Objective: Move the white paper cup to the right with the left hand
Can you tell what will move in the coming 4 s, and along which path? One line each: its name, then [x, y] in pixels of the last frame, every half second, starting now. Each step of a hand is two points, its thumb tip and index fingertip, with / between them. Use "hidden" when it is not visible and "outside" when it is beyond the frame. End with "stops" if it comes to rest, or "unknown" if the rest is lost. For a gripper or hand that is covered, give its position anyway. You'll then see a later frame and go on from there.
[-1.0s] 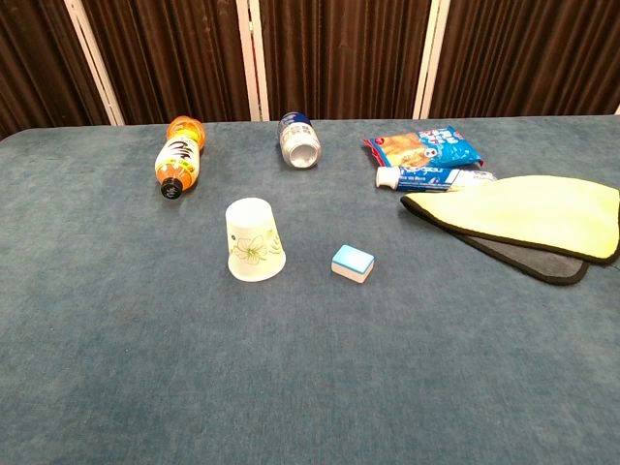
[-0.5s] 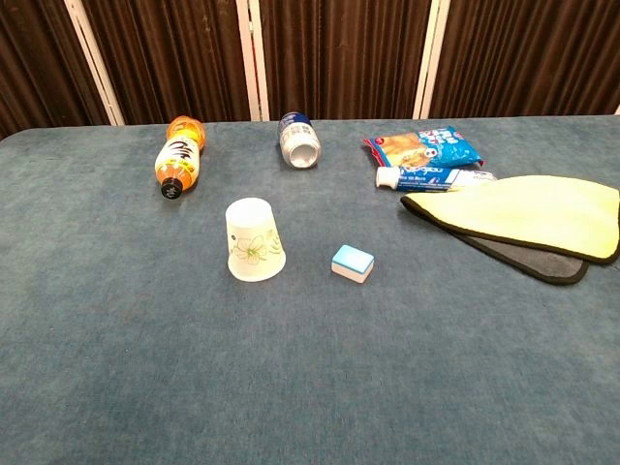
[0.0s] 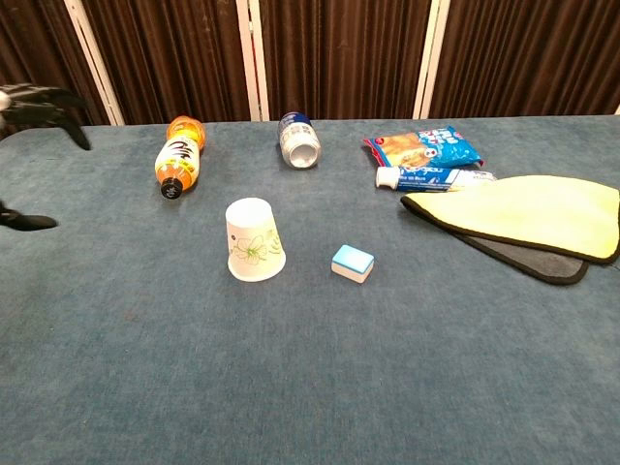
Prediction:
white paper cup with flower print: [255, 240] [255, 240] [257, 240] [268, 235] [291, 223] [323, 222] [354, 241] [357, 246] [356, 246]
white robot hand with black fingers: [56, 223]/[88, 148] [169, 233]/[204, 165] [222, 244]/[255, 188] [251, 248]/[280, 197] [278, 237]/[303, 187] [312, 237]/[337, 186] [341, 256]/[371, 205] [333, 275]/[378, 190] [296, 260]/[349, 154]

